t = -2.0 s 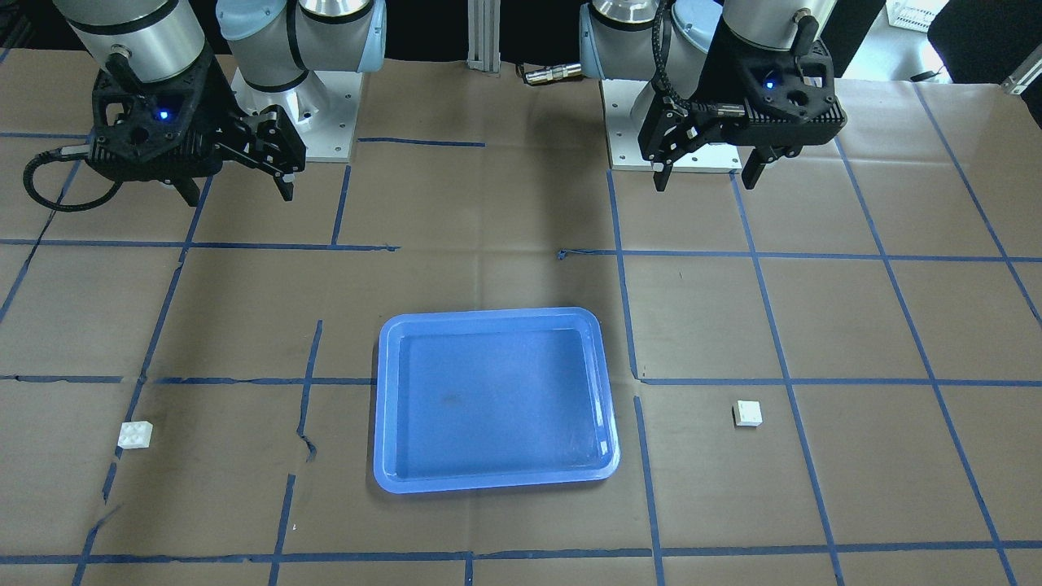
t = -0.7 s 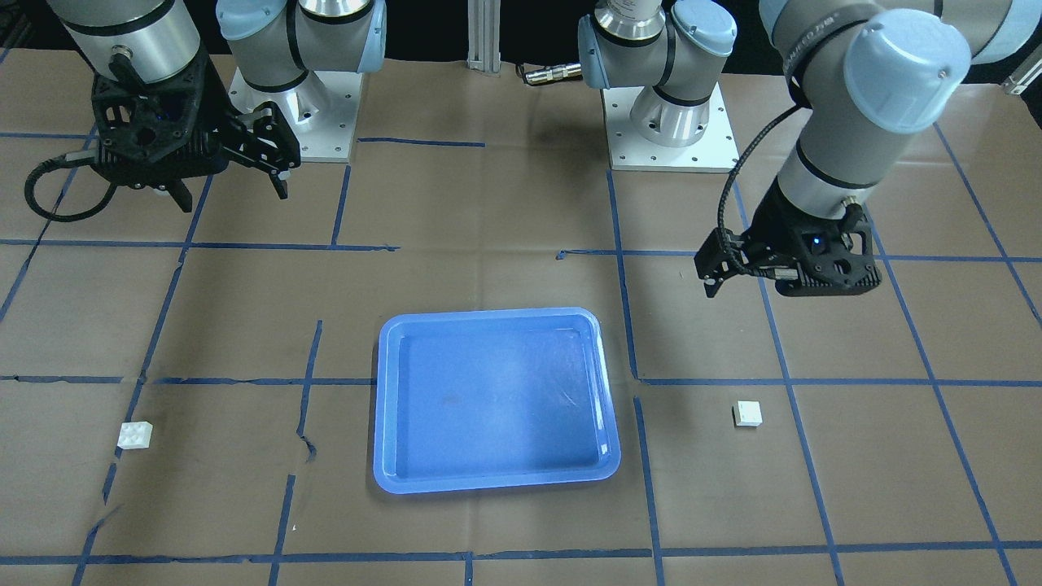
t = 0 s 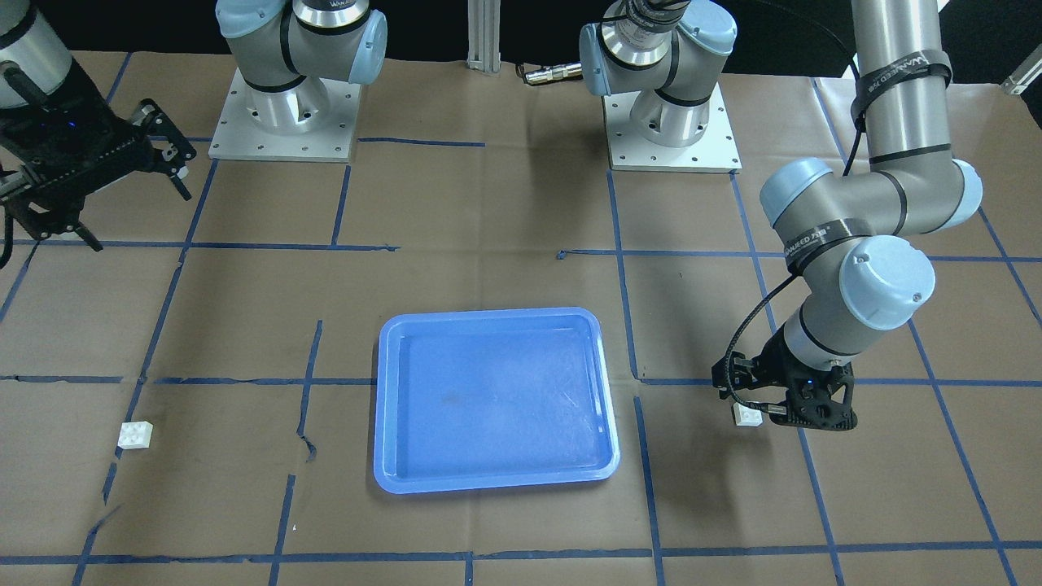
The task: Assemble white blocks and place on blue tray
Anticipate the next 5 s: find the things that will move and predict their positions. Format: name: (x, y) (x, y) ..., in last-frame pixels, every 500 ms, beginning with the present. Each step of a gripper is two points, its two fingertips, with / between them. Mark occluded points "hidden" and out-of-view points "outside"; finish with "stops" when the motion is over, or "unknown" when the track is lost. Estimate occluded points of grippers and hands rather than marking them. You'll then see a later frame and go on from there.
white block: (747, 413) (747, 413) (747, 413) (747, 413) (726, 413) (663, 410) (605, 399) (551, 384) (510, 374) stops
white block: (135, 435) (135, 435) (135, 435) (135, 435) (135, 435) (135, 435) (135, 435) (135, 435) (134, 435) (131, 435) (159, 418)
robot's left gripper: (784, 399)/(723, 393) (765, 407)/(708, 399) (756, 408)/(718, 403) (753, 410)/(724, 406) (752, 411)/(730, 408) (703, 412)/(680, 402) (586, 392)/(573, 373) (531, 379)/(528, 359) (515, 382)/(514, 361) (512, 387)/(511, 366) (507, 385)/(506, 365)
robot's right gripper: (184, 198)/(103, 244) (80, 209)/(35, 278) (26, 251)/(4, 320) (59, 323)/(33, 389) (103, 388)/(79, 451) (128, 398)/(109, 459) (134, 398)/(115, 459) (139, 402)/(123, 457) (142, 411)/(130, 454) (135, 424)/(128, 448) (115, 415)/(106, 440)

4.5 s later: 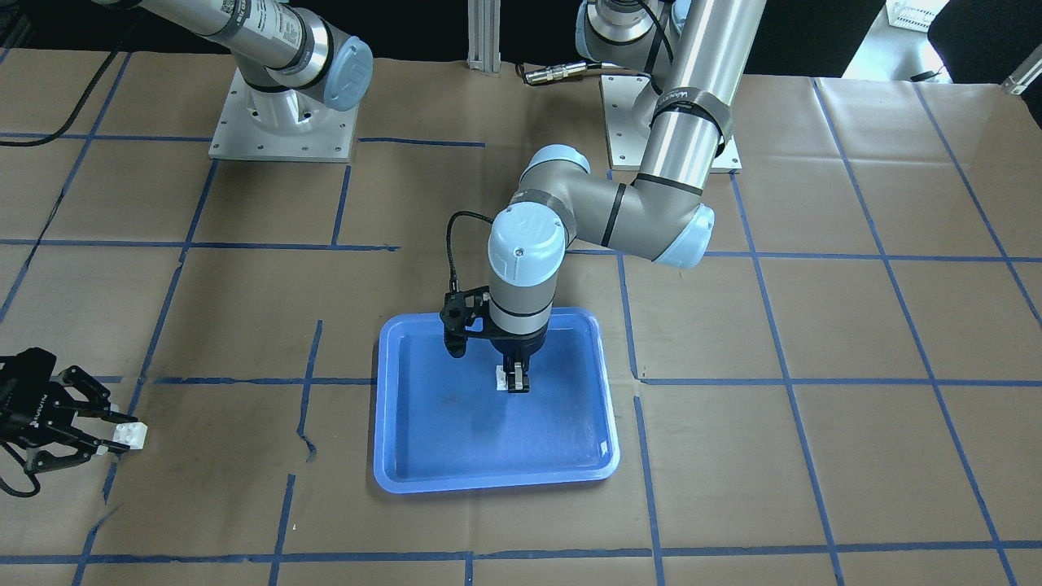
white block: (130, 435) (162, 416) (193, 398) (243, 380) (331, 380) (419, 381) (458, 382) (466, 383) (474, 384) (481, 381) (483, 380)
robot's left gripper: (512, 387)/(511, 367) (507, 385)/(505, 364) (513, 385)/(505, 332) (534, 322)/(524, 267) (589, 279)/(570, 221) (641, 255)/(600, 202) (673, 223)/(606, 190) (693, 190)/(615, 182) (697, 180)/(619, 180) (702, 179)/(624, 179) (727, 184)/(650, 187)
robot's right gripper: (133, 424)/(126, 448) (116, 414)/(107, 439) (164, 396)/(157, 421) (249, 369)/(246, 393) (351, 362)/(350, 386) (439, 362)/(437, 385) (461, 380)/(458, 401) (472, 379)/(470, 400) (477, 376)/(475, 396) (484, 372)/(483, 392) (486, 371)/(484, 391)

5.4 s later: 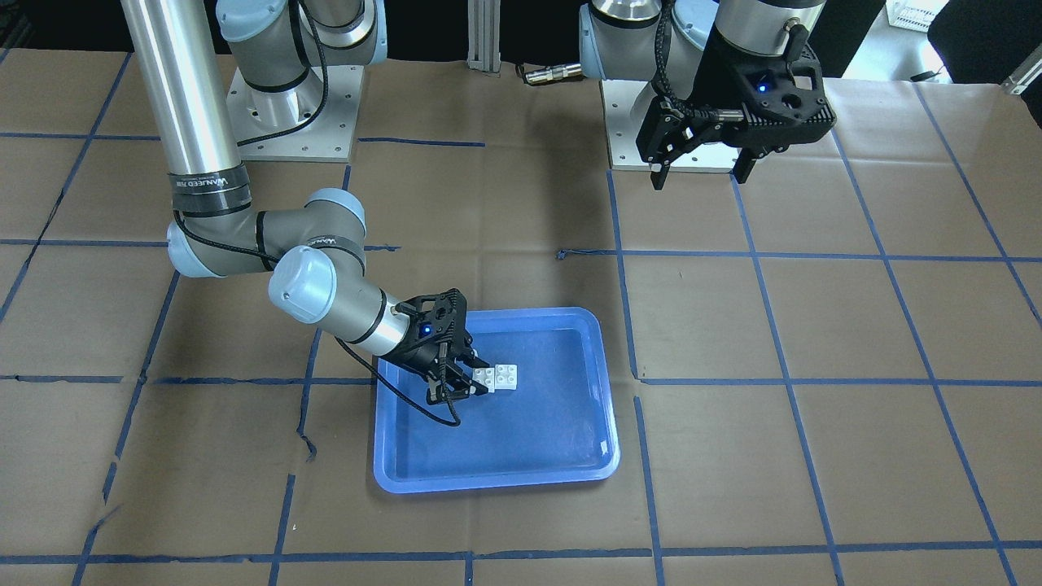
robot's left gripper: (733, 179)/(658, 185) (750, 155)/(675, 163) (759, 154)/(684, 162) (765, 176)/(688, 183) (767, 192)/(686, 192) stops
robot's right gripper: (486, 370)/(484, 390) (485, 367)/(484, 387) (485, 366)/(484, 386) (486, 366)/(485, 386) (487, 366)/(485, 386) (487, 363)/(485, 389) (485, 359)/(482, 396) (462, 355)/(452, 414) (377, 332)/(350, 399) (271, 295)/(204, 353) (253, 248)/(161, 261)

